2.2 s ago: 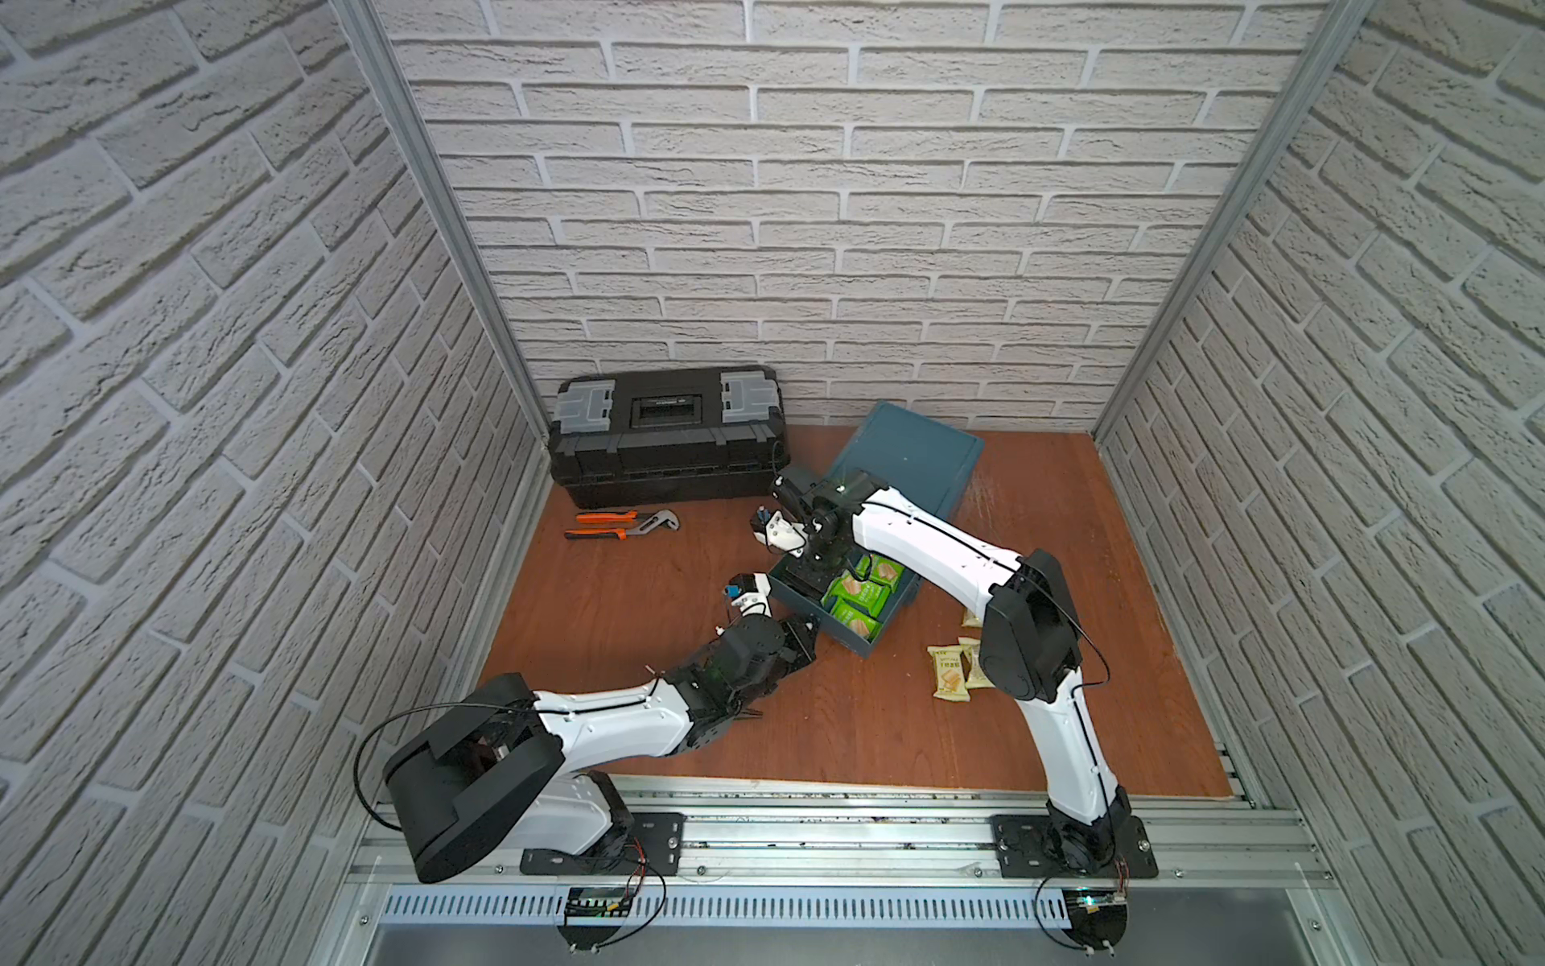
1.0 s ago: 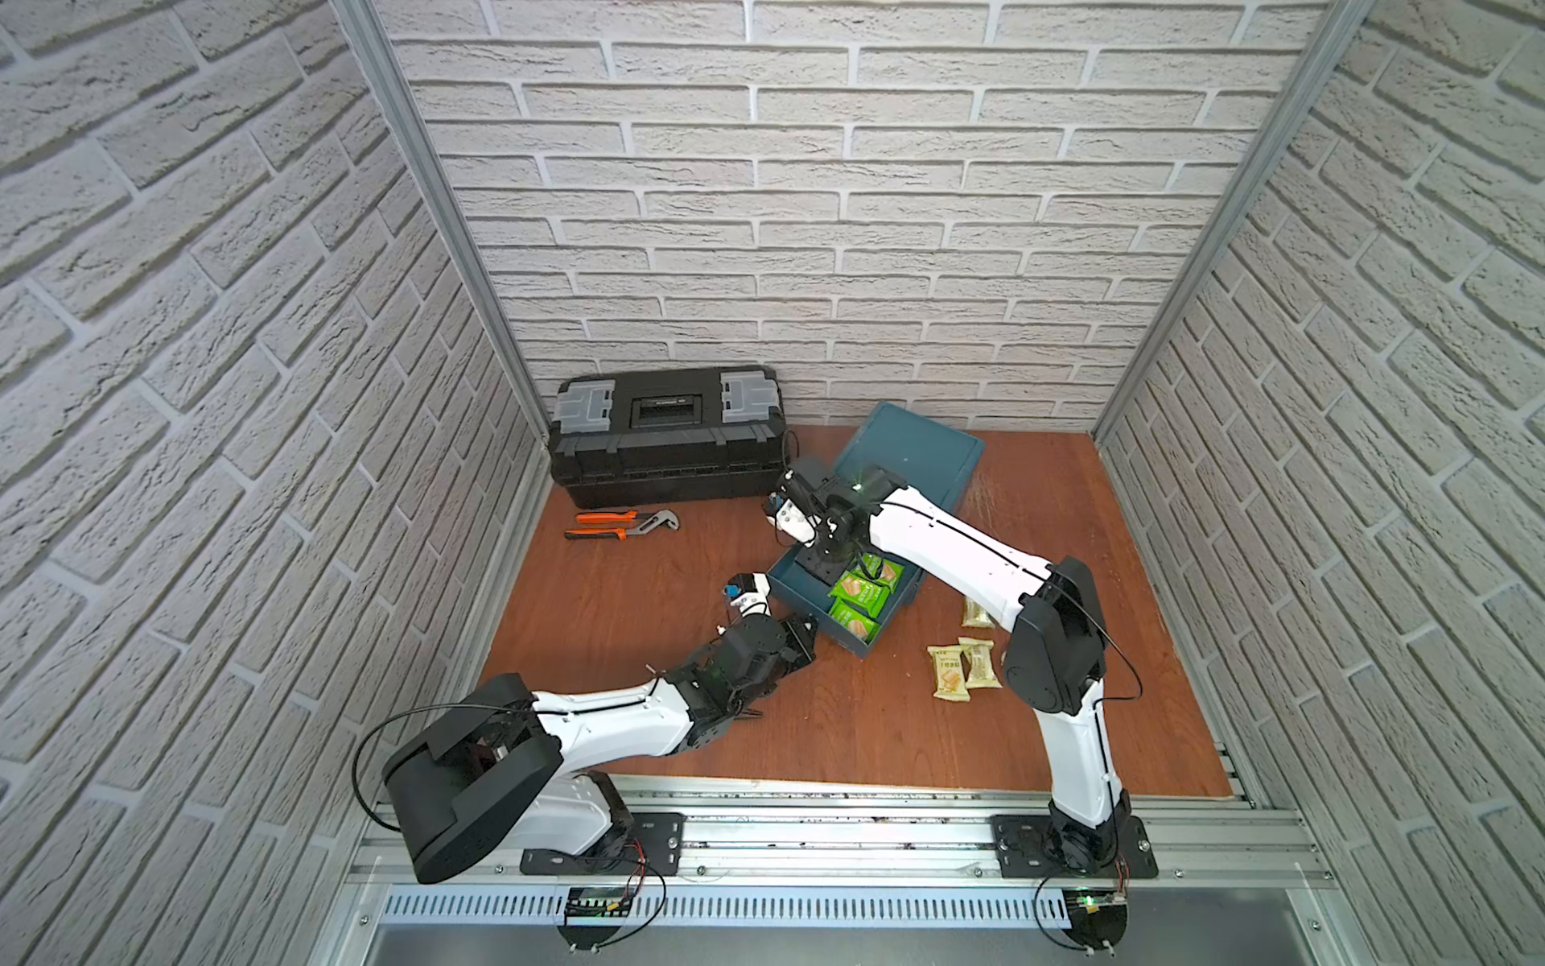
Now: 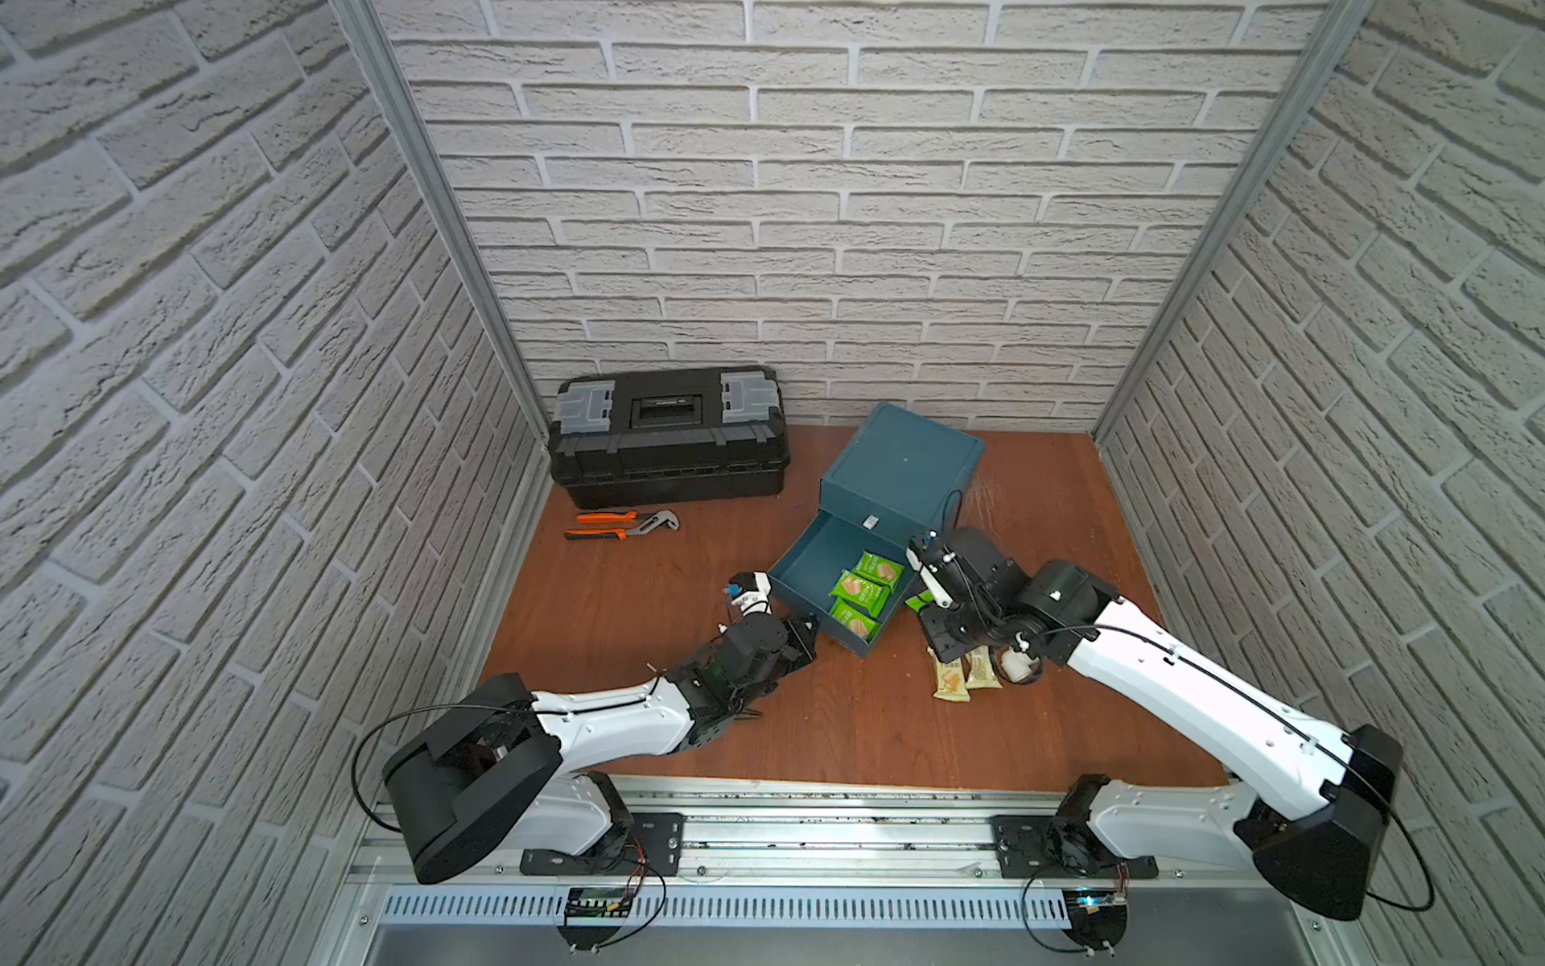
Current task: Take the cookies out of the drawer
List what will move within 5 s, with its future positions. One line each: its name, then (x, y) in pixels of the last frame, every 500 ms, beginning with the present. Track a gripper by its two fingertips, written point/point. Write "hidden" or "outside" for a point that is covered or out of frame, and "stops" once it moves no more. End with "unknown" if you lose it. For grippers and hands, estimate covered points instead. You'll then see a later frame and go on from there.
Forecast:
robot's right gripper: (926, 625)/(944, 616) (951, 625)/(970, 628) (933, 604)/(949, 609) (931, 602)/(959, 611) (960, 555)/(990, 559) (862, 588)/(885, 565) (842, 607)/(862, 582) stops

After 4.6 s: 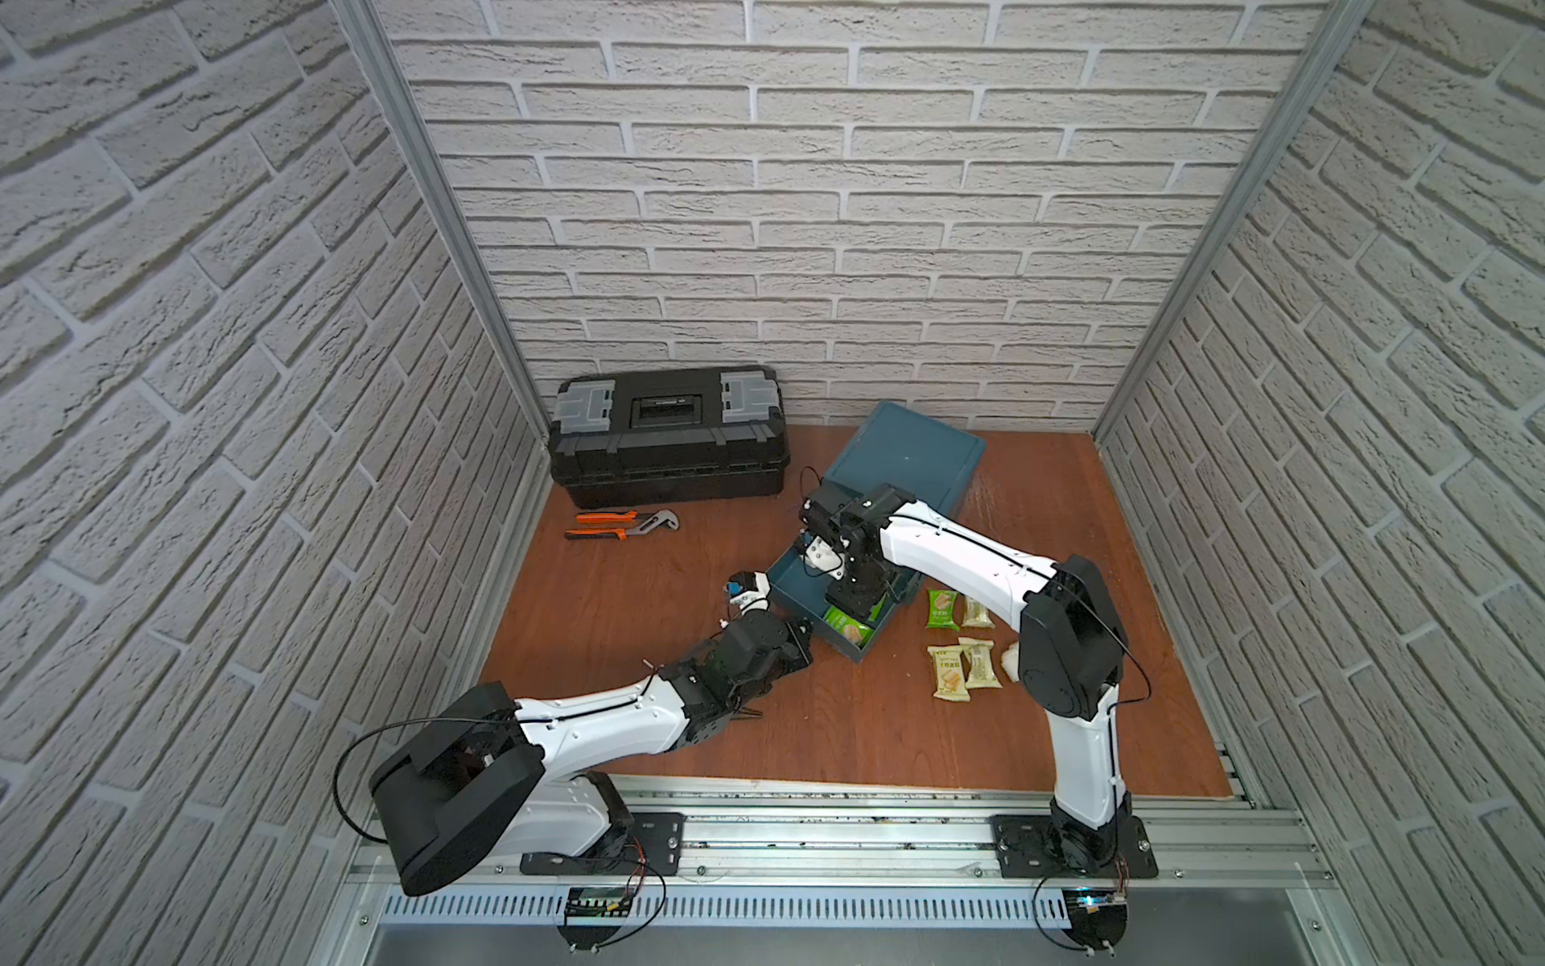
green cookie packet: (864, 599) (864, 599) (884, 600) (908, 601) (947, 606) (997, 614) (1011, 612) stops
robot's right gripper: (853, 615)/(872, 588) (853, 612)/(869, 590) (853, 597)/(868, 579) (889, 612)/(907, 596) (950, 633)/(972, 627) (990, 610)/(1012, 614) (998, 604)/(1020, 609) (997, 603)/(1033, 609) (996, 550)/(1037, 550) (884, 585)/(916, 562) (841, 620)/(866, 597)

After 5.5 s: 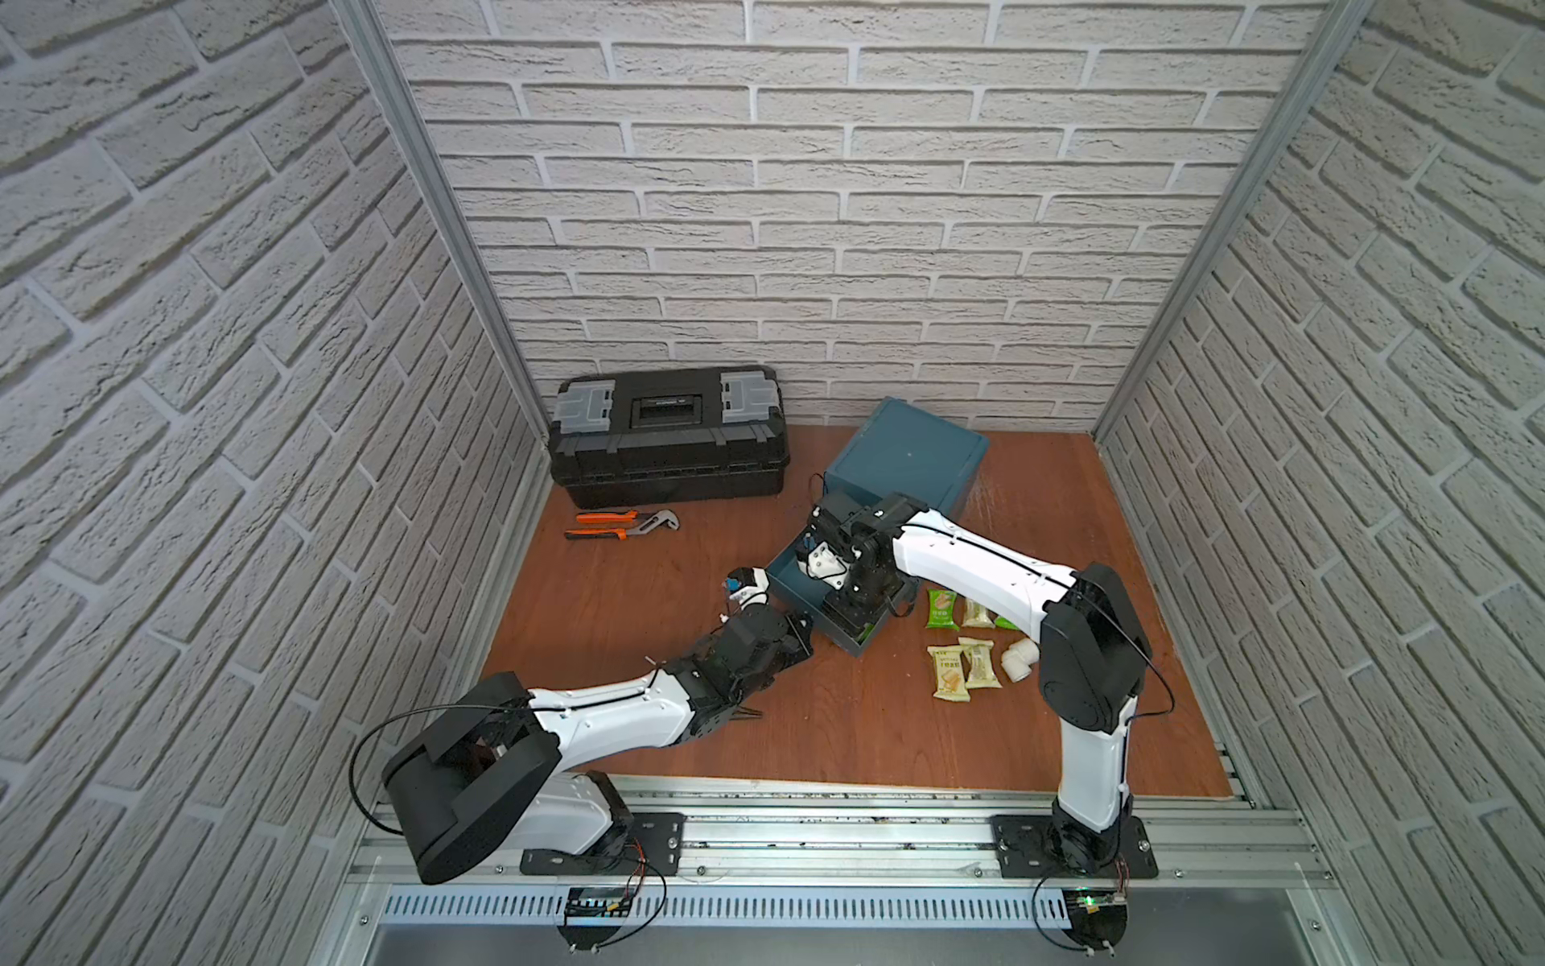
green cookie packet: hidden (862, 609) (864, 609) (864, 609) (864, 609) hidden hidden (992, 729) stops
robot's right gripper: (839, 634)/(860, 612) (850, 605)/(869, 585) (844, 615)/(868, 590) (848, 615)/(869, 593) (850, 614)/(866, 596) (849, 587)/(867, 568) (913, 635)/(936, 621) (970, 709)/(997, 706) (976, 722)/(1003, 724) (972, 713)/(1013, 717) (936, 628)/(974, 616)

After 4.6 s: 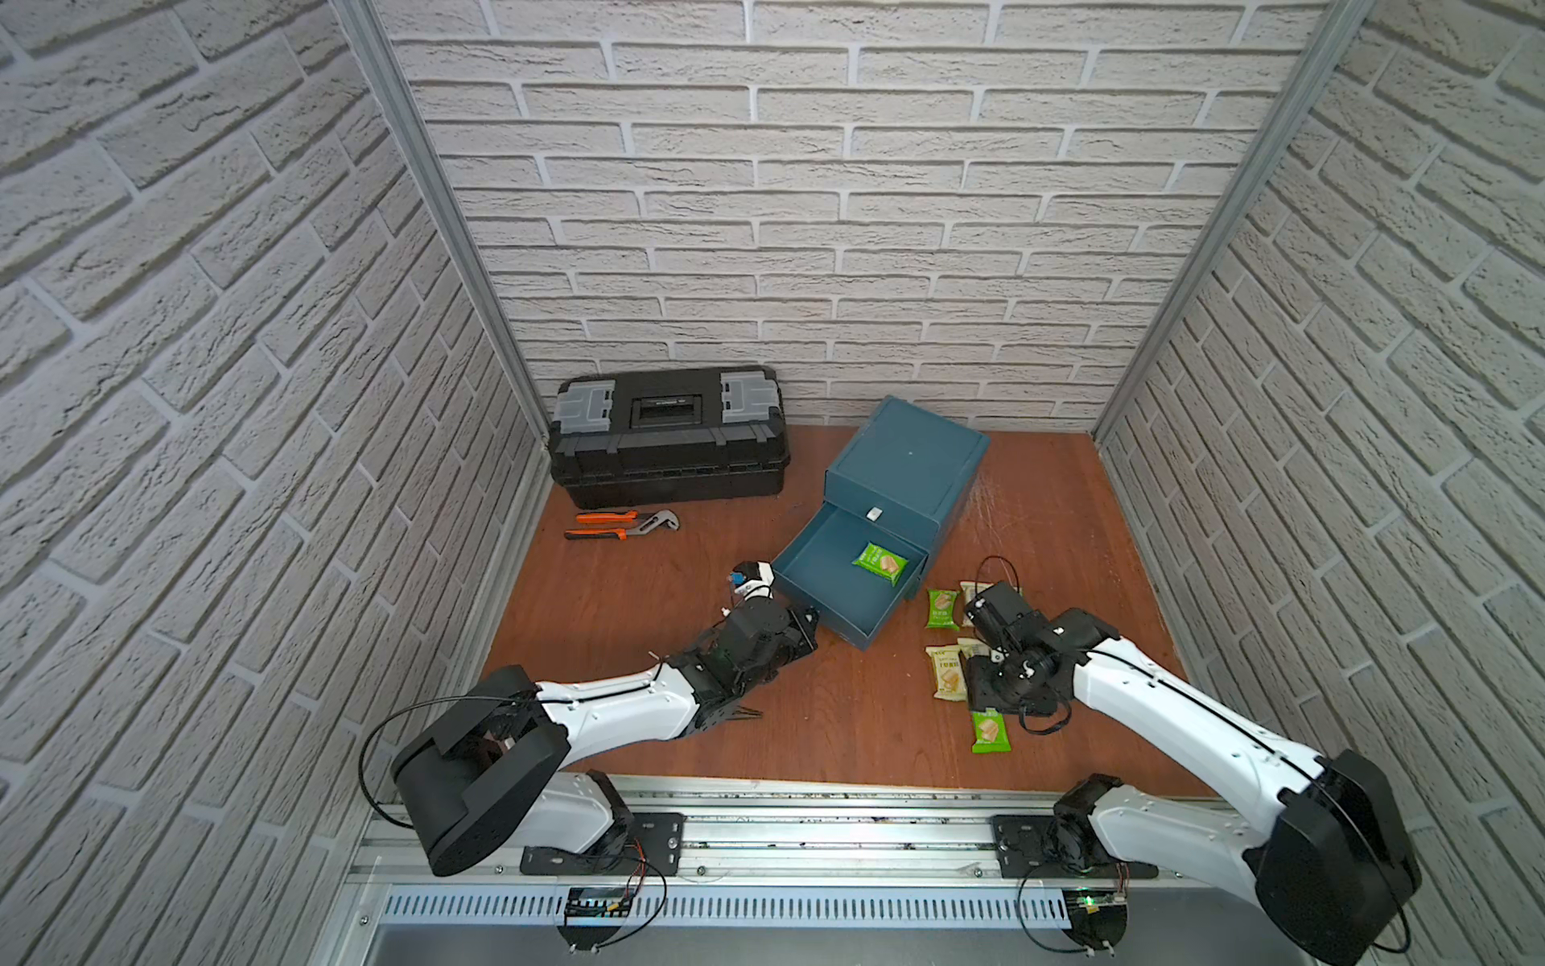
robot's right gripper: (972, 698)/(1012, 702) (911, 619)/(947, 601) (858, 596)/(884, 570) (863, 583)/(887, 558) (864, 580)/(884, 561) (851, 588)/(868, 572) (846, 596)/(870, 568) (849, 603)/(872, 573) (852, 598)/(869, 575) (857, 591)/(871, 572) (881, 583)/(901, 567)

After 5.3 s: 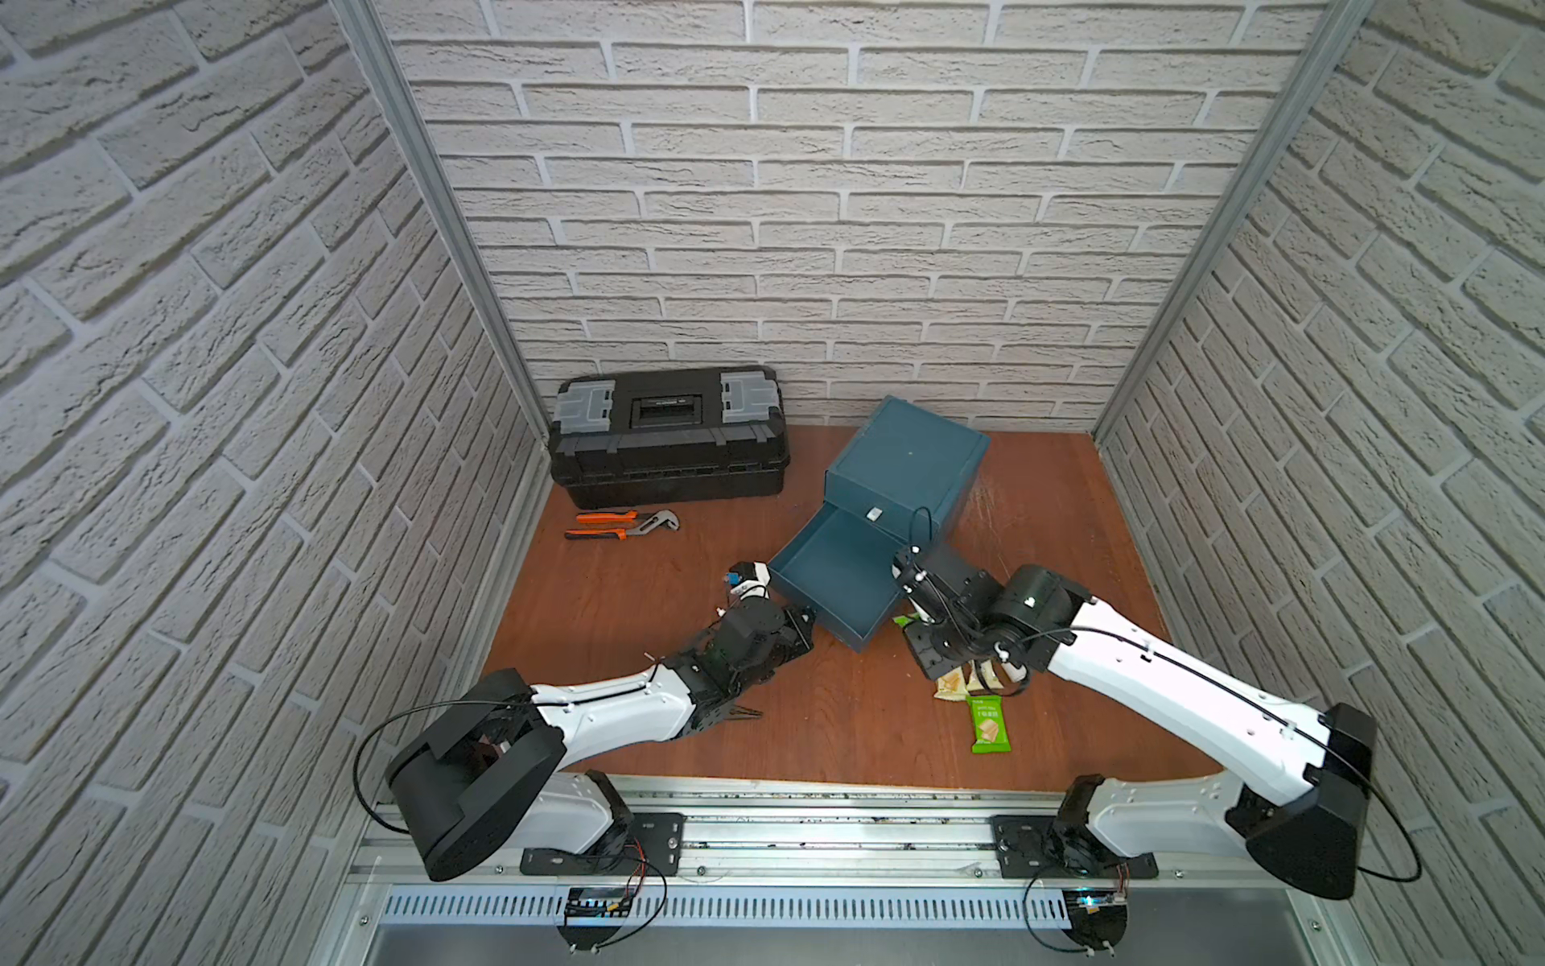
green cookie packet: (912, 623) (963, 746) (951, 739) stops
teal drawer: (847, 575) (850, 570) (850, 570) (852, 568) (854, 566) (862, 557) (874, 541) (884, 529) stops
robot's left gripper: (810, 615)/(812, 613) (812, 612)/(815, 611) (814, 608)/(817, 607) (814, 608)/(817, 607) (817, 604)/(820, 603) (834, 587)/(837, 585) (860, 561)/(863, 560) (878, 543)/(880, 542) (861, 563)/(876, 552) (846, 578)/(864, 566) (858, 585)/(874, 571)
robot's right gripper: (914, 646)/(938, 634) (944, 737)/(969, 732) (929, 734)/(965, 729) (935, 618)/(972, 612) (926, 487)/(960, 482) (937, 488)/(966, 483) stops

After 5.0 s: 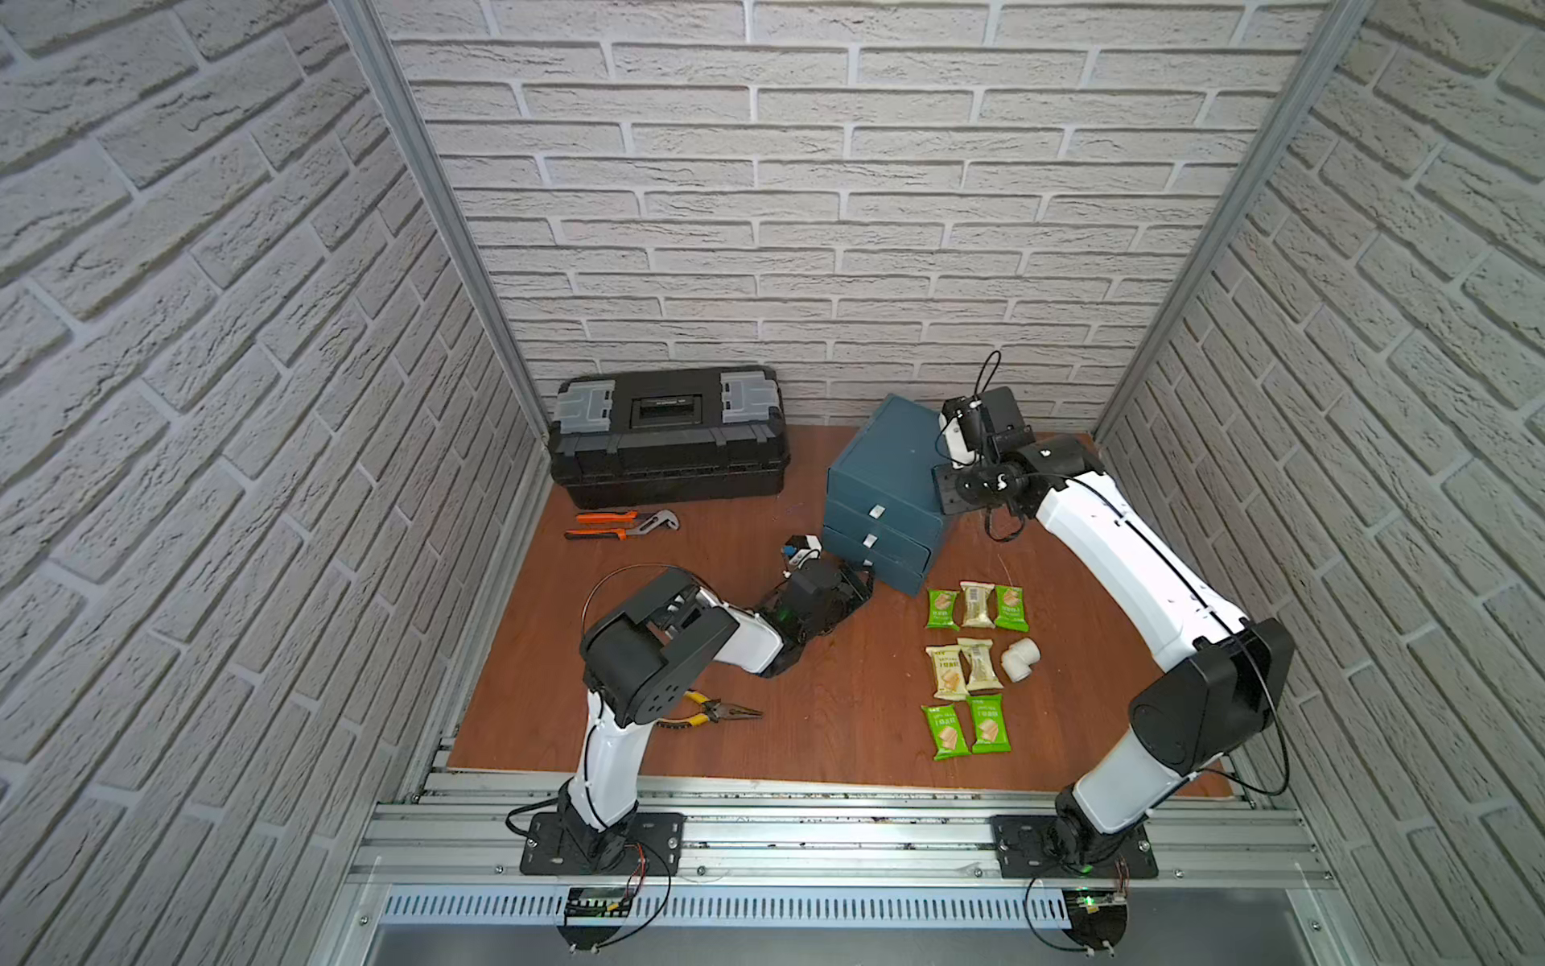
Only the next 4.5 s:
teal drawer with dark packets: (881, 551) (881, 551) (881, 551) (879, 554) (870, 567) (859, 583) (849, 596) (844, 603) stops
robot's left gripper: (859, 584)/(874, 571) (865, 571)/(876, 559) (870, 568)/(875, 562) (867, 572)/(869, 570) (855, 594)/(857, 592) (839, 619)/(842, 617) (820, 640)/(822, 638) stops
robot's right gripper: (938, 491)/(968, 485) (938, 492)/(968, 486) (938, 492)/(968, 486) (939, 493)/(968, 486) (936, 480)/(967, 472) (874, 536)/(903, 515) (841, 593)/(863, 566) (843, 602)/(866, 576) (863, 615)/(885, 589) (867, 619)/(886, 595)

